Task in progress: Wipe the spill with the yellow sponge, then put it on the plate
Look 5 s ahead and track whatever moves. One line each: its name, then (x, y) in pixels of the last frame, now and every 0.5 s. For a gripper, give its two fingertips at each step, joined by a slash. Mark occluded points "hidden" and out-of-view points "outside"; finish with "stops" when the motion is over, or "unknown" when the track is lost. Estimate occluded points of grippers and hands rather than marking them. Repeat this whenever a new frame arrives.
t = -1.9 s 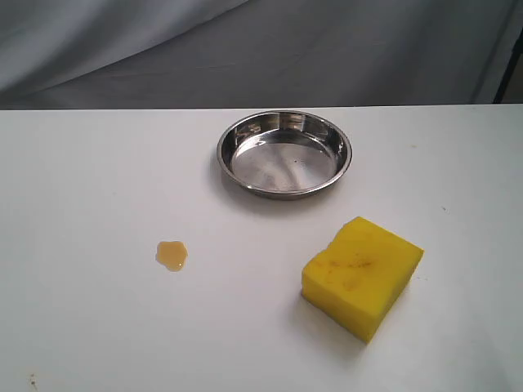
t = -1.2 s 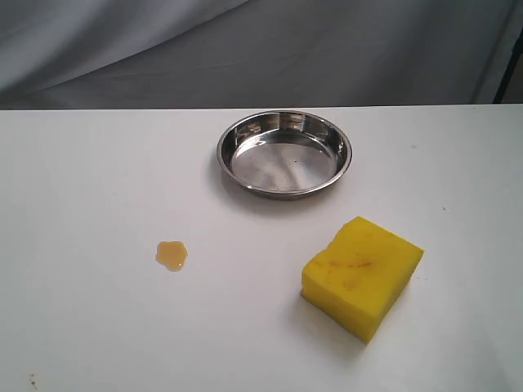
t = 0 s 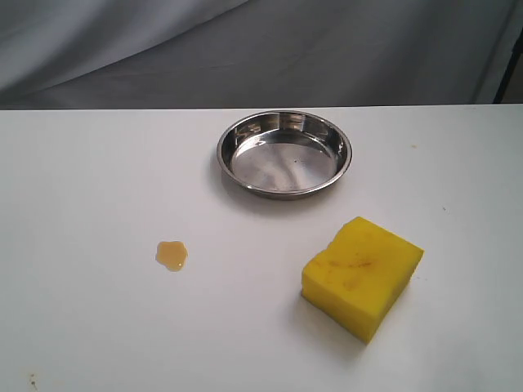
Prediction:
robot's right gripper: outside outside outside outside (398, 146)/(398, 146) (389, 128)/(389, 128) (389, 127)/(389, 127) (354, 158)/(420, 114) (349, 156)/(425, 106) (352, 158)/(427, 106) (348, 197)/(422, 156)

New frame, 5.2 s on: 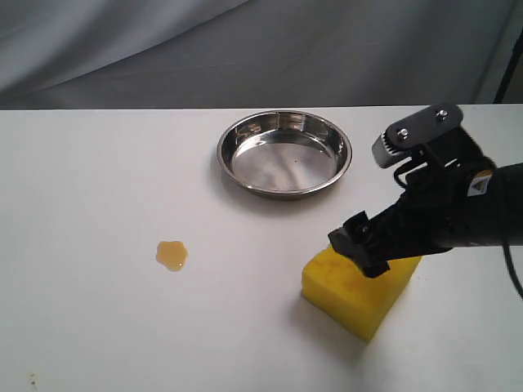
yellow sponge: (362, 276) (362, 276) (362, 277) (362, 276) (359, 259) (354, 238) (319, 264) (296, 266) (267, 274) (219, 298) (183, 289)
robot's right gripper: (336, 237)/(404, 200) (322, 280)/(382, 241) (323, 290)/(381, 250) (340, 285)/(366, 264) (347, 249)/(359, 240) (353, 225)/(360, 219) (303, 261)/(309, 254) (278, 251)/(283, 245) (274, 279)/(279, 273) (207, 288)/(212, 282) (169, 284)/(174, 279)

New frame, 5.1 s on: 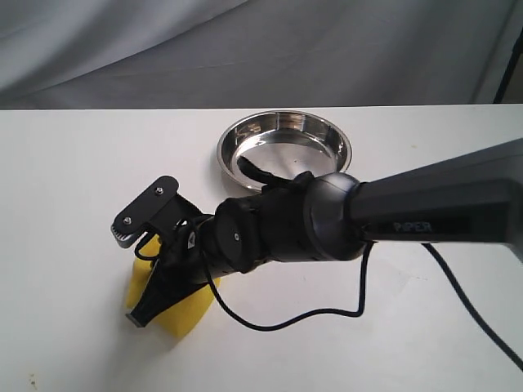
yellow sponge: (175, 284) (140, 240) (127, 217) (148, 225) (166, 238) (183, 282) (202, 321) (206, 307) (209, 294) (150, 306) (137, 330)
robot's right gripper: (160, 277)/(164, 272) (135, 258)/(139, 253) (114, 179)/(119, 175) (157, 213)/(161, 209) (159, 241)/(163, 237) (166, 282)/(170, 278) (173, 322)/(176, 318) (128, 247)/(132, 244) (200, 254)/(203, 252) (127, 376)/(129, 371) (178, 262)/(181, 259)

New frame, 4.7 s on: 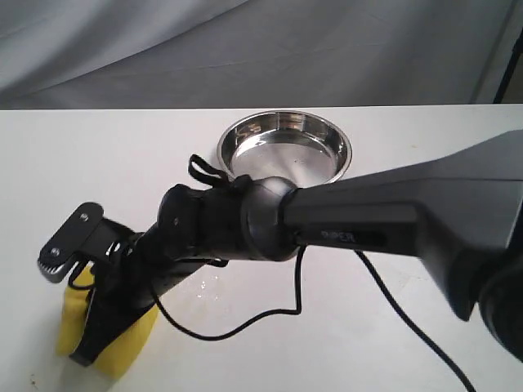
yellow sponge: (109, 318) (156, 338) (163, 333) (167, 252) (203, 274) (190, 308) (178, 341) (156, 358) (92, 309) (81, 294) (98, 291)
robot's right gripper: (93, 318)/(96, 314) (200, 296)/(203, 294) (128, 358)/(131, 353) (163, 231)/(165, 228) (201, 296)/(203, 292) (111, 377)/(113, 372) (156, 246)/(158, 243) outside (51, 294)/(53, 289) (74, 295)/(76, 291) (86, 291)/(86, 286)

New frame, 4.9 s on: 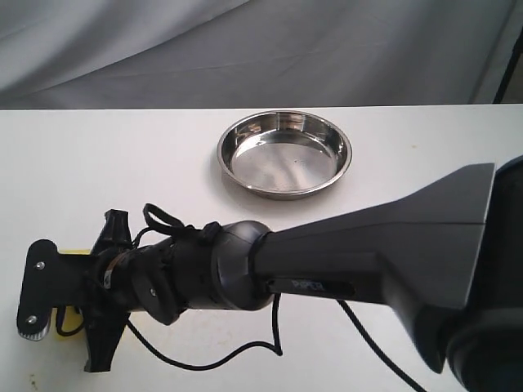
yellow sponge: (91, 296) (127, 270) (182, 280) (206, 293) (103, 315) (18, 317) (85, 308) (30, 331) (8, 331) (4, 344) (7, 365)
robot's right gripper: (79, 295)/(80, 291) (125, 262)/(126, 258) (197, 270)/(197, 266) (208, 322)/(208, 318) outside (5, 316)/(6, 311) (90, 293)/(91, 287) (22, 330)/(24, 325) outside outside outside

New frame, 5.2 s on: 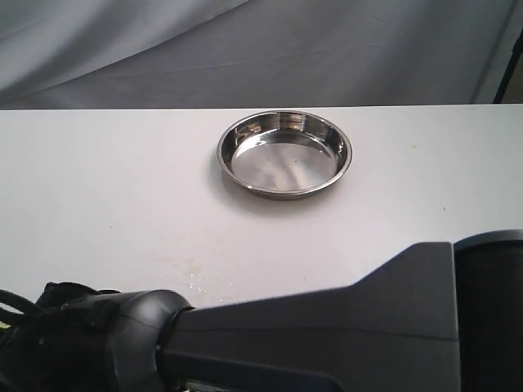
yellow sponge: (10, 372) (101, 352) (169, 321) (222, 282) (272, 241) (291, 182) (270, 116) (265, 119) (259, 140) (282, 145) (279, 149)
robot's right gripper: (12, 389)/(13, 384) (101, 368)/(103, 363) (198, 308)/(199, 304) (231, 284)/(233, 281) (275, 256)/(277, 253) (266, 162)/(268, 160) (268, 119)/(271, 117) (262, 113)/(264, 111) (260, 130)/(262, 128) (269, 125)/(295, 111) (260, 112)/(299, 96)

